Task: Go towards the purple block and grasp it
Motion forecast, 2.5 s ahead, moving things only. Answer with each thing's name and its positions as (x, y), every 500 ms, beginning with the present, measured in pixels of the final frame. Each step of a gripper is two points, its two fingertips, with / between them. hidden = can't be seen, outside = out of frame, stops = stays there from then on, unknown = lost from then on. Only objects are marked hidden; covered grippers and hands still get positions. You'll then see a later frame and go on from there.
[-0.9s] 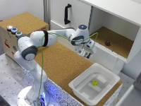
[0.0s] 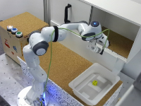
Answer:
gripper: (103, 47)/(96, 44) (105, 44)/(98, 41) (107, 44)/(100, 40) (108, 43)/(102, 39) (110, 43)/(104, 39) (109, 43)/(106, 41)

